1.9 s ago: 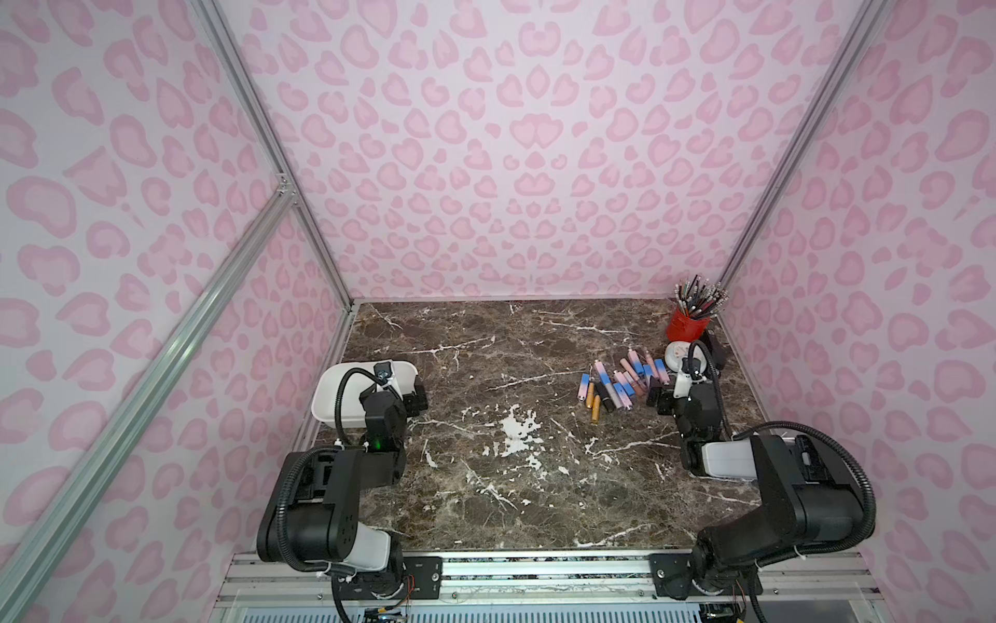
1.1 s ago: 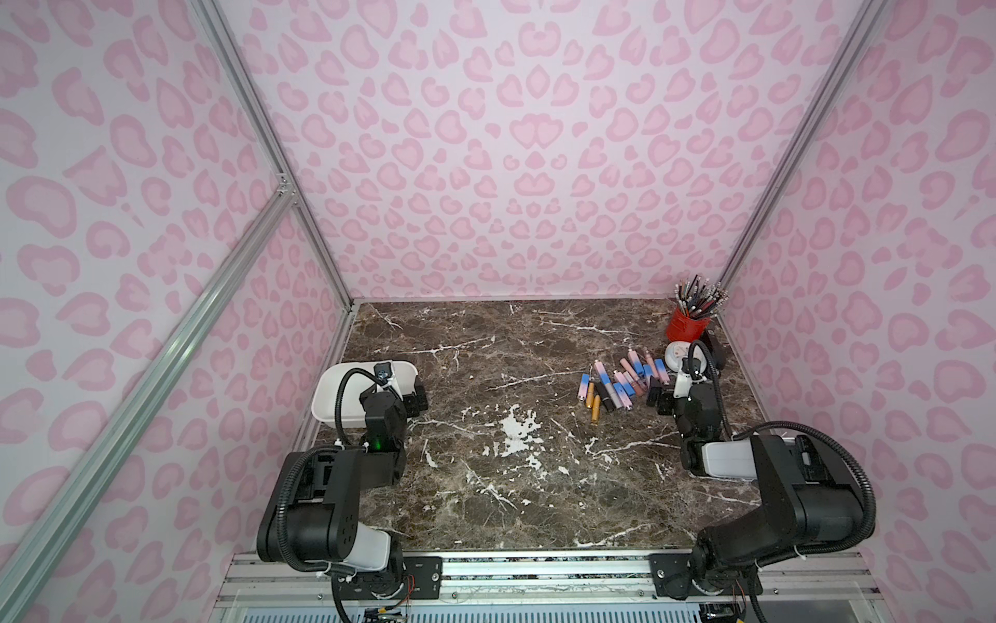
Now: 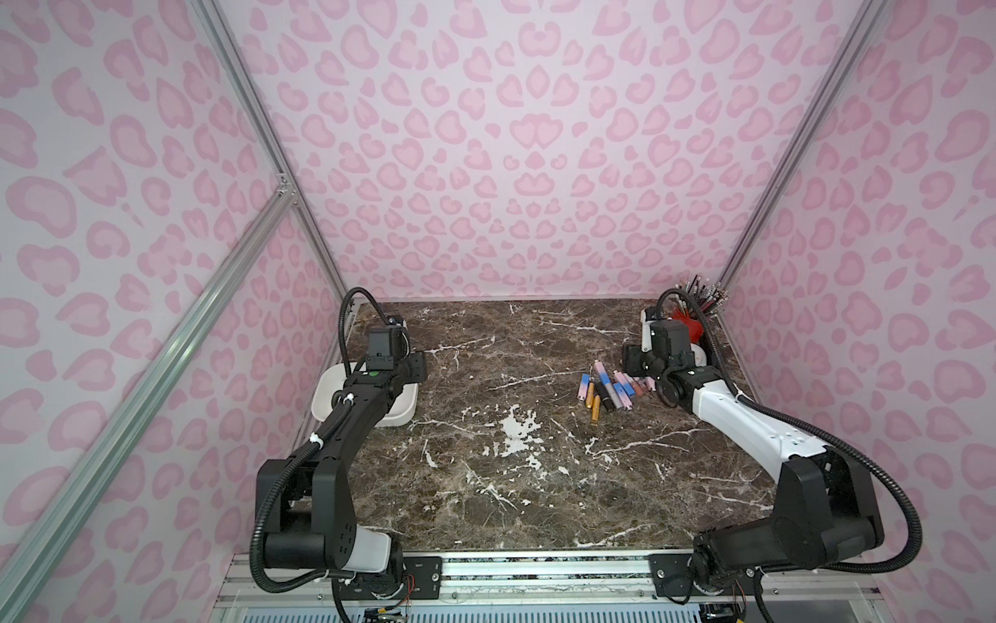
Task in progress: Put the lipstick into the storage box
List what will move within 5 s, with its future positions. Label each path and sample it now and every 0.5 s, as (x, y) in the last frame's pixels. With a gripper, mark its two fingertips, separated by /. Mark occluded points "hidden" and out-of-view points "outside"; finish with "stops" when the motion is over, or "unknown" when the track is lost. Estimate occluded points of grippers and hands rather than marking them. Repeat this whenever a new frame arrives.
white storage box: (364, 392) (364, 392) (367, 392) (392, 386) (444, 377) (481, 379) (495, 382) stops
robot's left gripper: (397, 362)/(422, 360) (414, 390)/(440, 388) (413, 394)/(438, 392) (439, 389)/(442, 389) (494, 374)/(497, 374) (531, 389)/(536, 389) (521, 362)/(553, 361) (454, 388)/(491, 384) (441, 386)/(481, 380) (429, 398)/(469, 391) (430, 402)/(470, 395)
robot's right gripper: (623, 351)/(650, 350) (587, 362)/(620, 358) (586, 365)/(619, 362) (585, 363)/(616, 359) (596, 377)/(628, 374) (611, 383)/(643, 383) (610, 386)/(639, 388) (593, 382)/(615, 383) (590, 387)/(613, 387) (587, 401)/(604, 401) (591, 408)/(605, 407)

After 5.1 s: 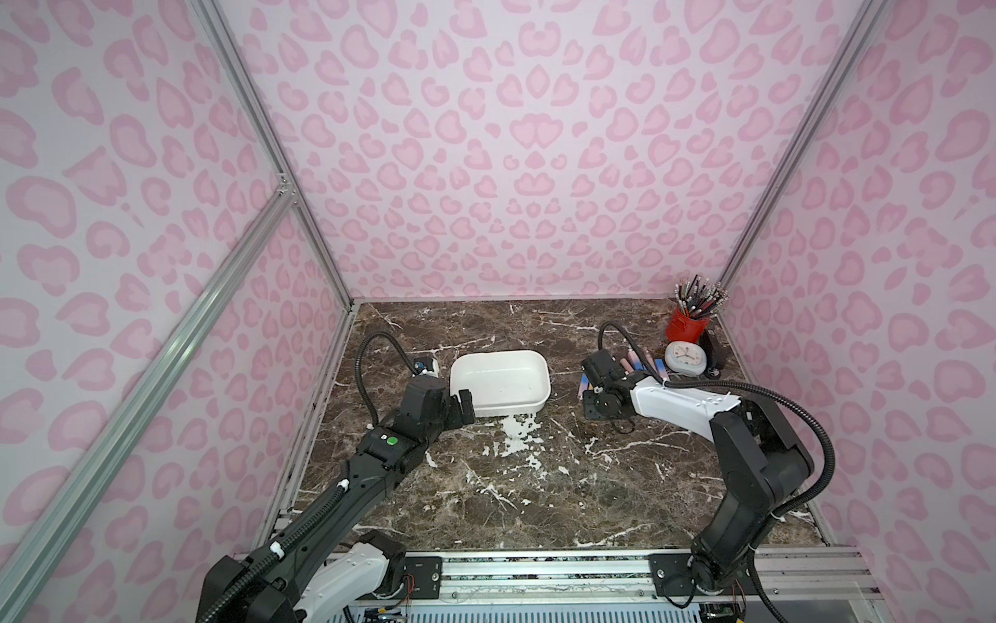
robot's left gripper: (430, 402)/(470, 396) (430, 402)/(469, 395) (430, 403)/(470, 396) (430, 402)/(469, 396) (425, 407)/(465, 400) (424, 413)/(463, 405) (429, 411)/(469, 404) (496, 411)/(534, 417) (533, 415)/(570, 428) (525, 416)/(563, 430) (518, 420)/(556, 435)
robot's right gripper: (592, 409)/(605, 409) (593, 413)/(602, 413) (597, 415)/(602, 415) (585, 392)/(591, 392) (531, 366)/(536, 365) (517, 384)/(522, 383) (514, 375)/(528, 372) (591, 385)/(603, 386) (587, 392)/(599, 393) (581, 393)/(593, 394) (583, 396)/(589, 397)

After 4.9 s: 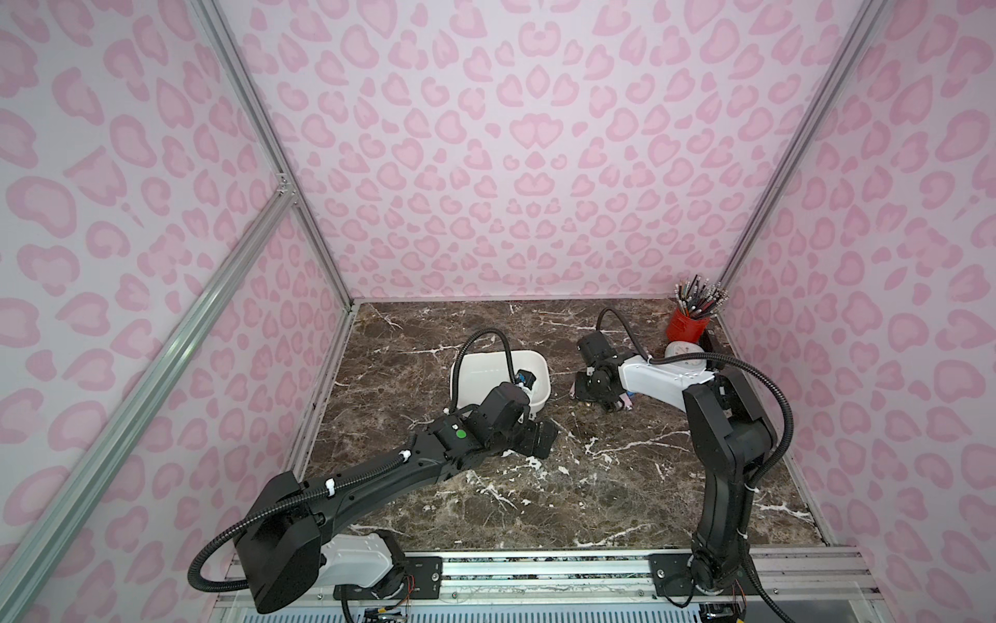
orange lipstick: hidden hidden hidden (504, 389) (486, 391) (462, 397) stops
robot's left gripper: (519, 419)/(557, 433) (512, 421)/(549, 435) (490, 426)/(529, 439) (466, 430)/(507, 441) (472, 429)/(512, 441) (515, 416)/(553, 430) (535, 409)/(572, 424) (524, 414)/(561, 428) (518, 414)/(556, 428) stops
robot's right gripper: (583, 396)/(590, 397) (579, 384)/(585, 384) (523, 369)/(529, 368) (508, 385)/(515, 384) (523, 367)/(537, 365) (586, 386)/(600, 386) (594, 388)/(608, 388) (590, 388)/(603, 389) (593, 397)/(606, 397) stops

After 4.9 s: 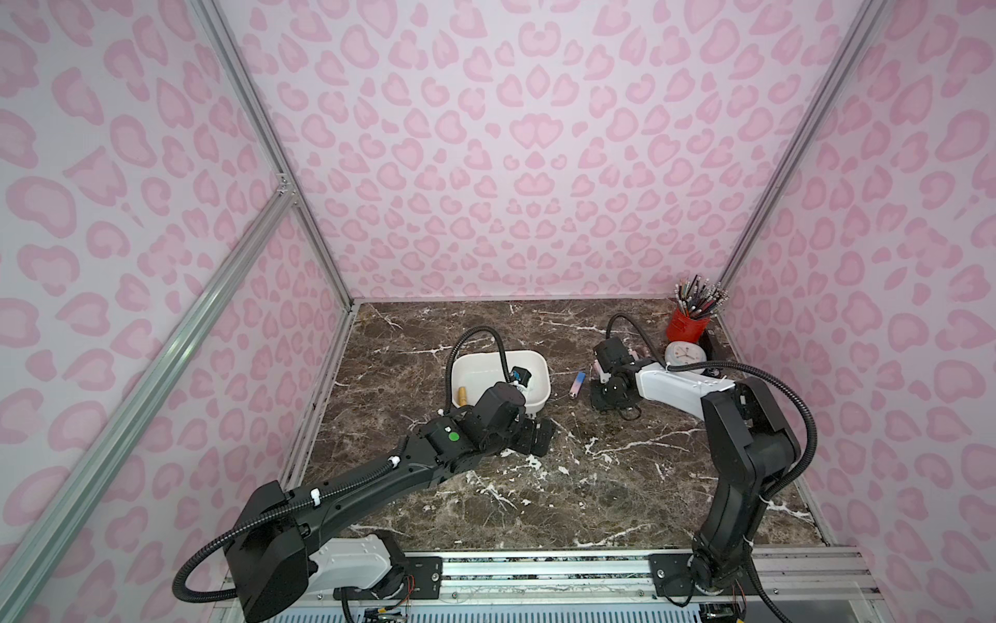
robot's left gripper: (516, 415)/(555, 429) (508, 420)/(546, 433) (489, 424)/(528, 436) (457, 430)/(498, 440) (436, 432)/(478, 439) (456, 427)/(498, 437) (515, 419)/(553, 432) (545, 416)/(580, 432) (552, 407)/(588, 423) (546, 410)/(583, 426) (546, 401)/(583, 417)
robot's right gripper: (596, 403)/(605, 403) (590, 398)/(596, 398) (557, 364)/(563, 364) (511, 370)/(517, 369) (501, 382)/(510, 380) (521, 370)/(536, 367) (601, 378)/(614, 378) (628, 384)/(641, 386) (633, 383)/(646, 385) (637, 376)/(651, 379) (632, 384)/(643, 386)

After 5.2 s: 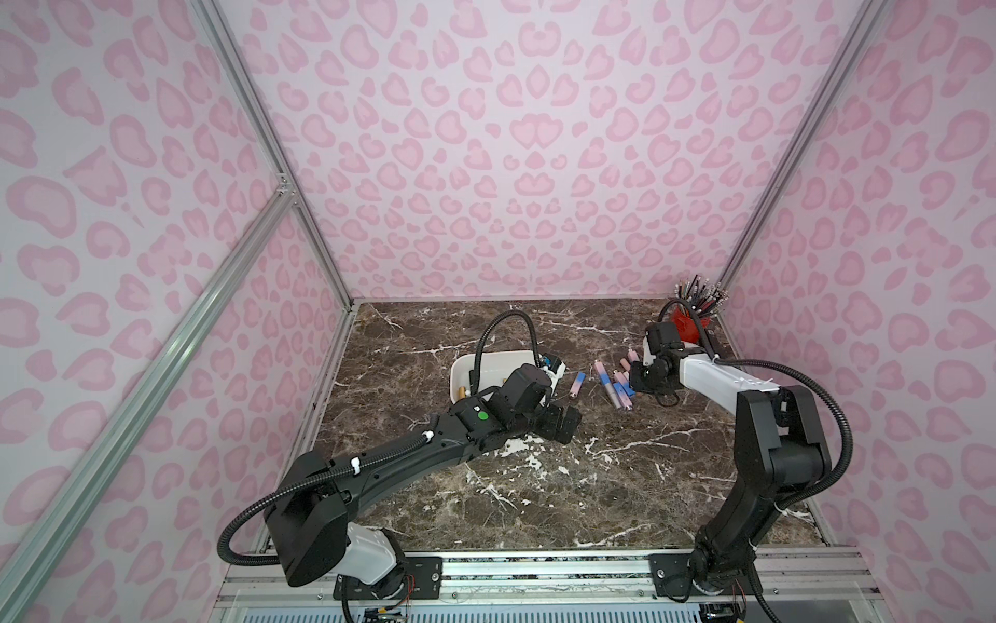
silver lipstick: (613, 396) (613, 396) (610, 396) (603, 398) (597, 400) (590, 402) stops
robot's left gripper: (543, 402)/(581, 418) (538, 404)/(575, 421) (534, 406)/(571, 422) (528, 407)/(565, 423) (522, 409)/(559, 425) (517, 409)/(554, 425) (515, 410)/(553, 425) (514, 409)/(552, 424) (512, 412)/(549, 427) (509, 411)/(547, 425) (501, 413)/(539, 427)
robot's right gripper: (632, 384)/(643, 386) (632, 383)/(642, 385) (629, 386)/(638, 387) (628, 385)/(634, 386) (628, 387)/(633, 388) (626, 388)/(631, 388) (625, 388)/(632, 389) (622, 385)/(630, 386) (621, 387)/(628, 388) (621, 385)/(628, 385) (584, 361)/(591, 360)

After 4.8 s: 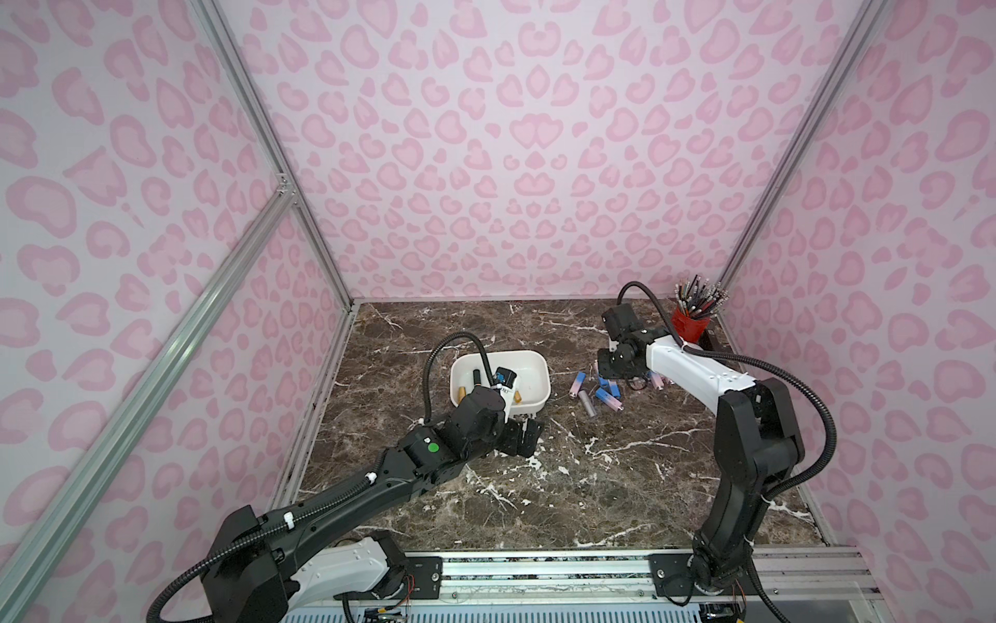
silver lipstick: (587, 403) (587, 403) (587, 403) (587, 403) (587, 403) hidden hidden hidden hidden hidden (503, 389)
robot's left gripper: (505, 411)/(543, 425) (487, 422)/(525, 436) (471, 434)/(509, 445) (471, 431)/(510, 442) (495, 426)/(533, 437) (533, 413)/(570, 427) (532, 415)/(569, 429) (523, 418)/(560, 432) (502, 421)/(541, 434) (472, 428)/(512, 439) (463, 429)/(504, 439)
robot's right gripper: (607, 371)/(614, 371) (536, 364)/(542, 363) (508, 386)/(514, 384) (516, 366)/(530, 362) (579, 392)/(593, 390) (585, 403)/(598, 402) (583, 406)/(593, 406) (582, 401)/(589, 401) (557, 377)/(564, 376) (506, 373)/(512, 372) (500, 383)/(512, 380)

